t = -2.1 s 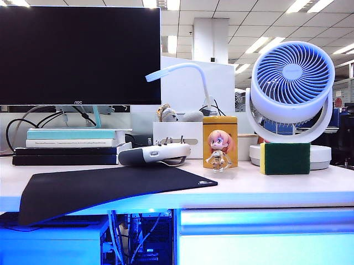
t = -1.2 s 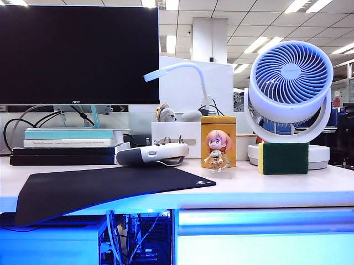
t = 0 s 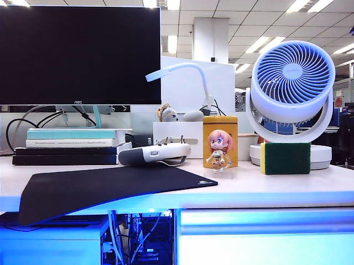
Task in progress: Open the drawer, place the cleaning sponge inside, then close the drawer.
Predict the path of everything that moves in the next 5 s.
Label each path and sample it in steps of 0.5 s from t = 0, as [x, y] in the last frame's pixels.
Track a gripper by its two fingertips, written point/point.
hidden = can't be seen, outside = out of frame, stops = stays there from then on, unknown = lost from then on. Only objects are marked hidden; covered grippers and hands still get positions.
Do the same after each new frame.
robot's right gripper: outside [336, 61]/[338, 63] [330, 104]/[332, 106] outside outside outside outside outside outside outside outside

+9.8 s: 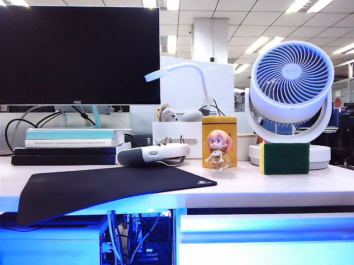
white drawer: [269, 241] [269, 241] [269, 241] [269, 241] [269, 241] [269, 241] [269, 241] [269, 241] [269, 241] [271, 243] [275, 246]
robot's right gripper: outside outside outside outside outside [350, 156]/[353, 156] outside outside outside outside outside

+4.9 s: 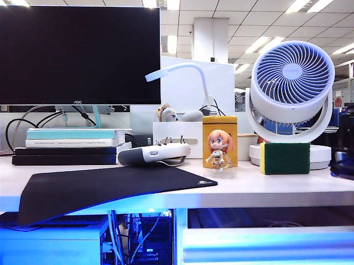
white drawer: [274, 246] [281, 251] [282, 251] [282, 252] stops
robot's right gripper: outside outside outside outside outside outside [346, 157]/[348, 158] [308, 102]/[310, 102] [293, 103]/[326, 95] [282, 127]/[305, 117] [272, 136]/[293, 125]

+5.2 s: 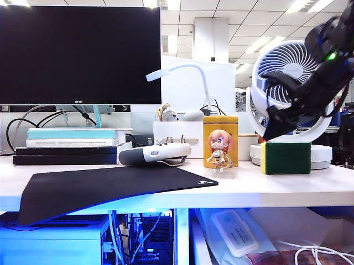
green and yellow sponge: [285, 158] [288, 158] [289, 158] [295, 153] [303, 125] [307, 120] [312, 137] [335, 213] [330, 247] [327, 255] [326, 255]
robot's right gripper: [267, 138]/[287, 128] [263, 155]/[283, 145] [280, 153]/[282, 152] [286, 147]/[287, 146] [294, 117]/[296, 117] [293, 106]/[295, 106] [292, 128]/[293, 129] [320, 199]/[321, 199] [313, 234]/[315, 233] [296, 227]/[323, 222] [342, 231]/[344, 231]

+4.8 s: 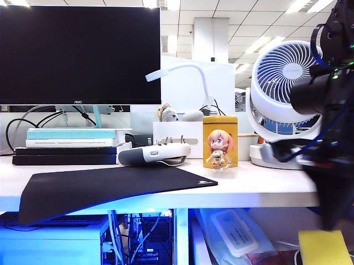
green and yellow sponge: [326, 255] [326, 255] [326, 255] [326, 255] [322, 252] [314, 246] [305, 240] [298, 234] [292, 229] hidden hidden
white drawer: [284, 253] [284, 253] [284, 253] [284, 253] [282, 252] [280, 250] [278, 248] [276, 246] [274, 245] [270, 242] [268, 239]
robot's right gripper: [323, 229]/[328, 229] [345, 199]/[347, 199] outside outside outside outside outside outside [313, 264]/[315, 263] [286, 237]/[287, 236] [277, 240]/[279, 239]

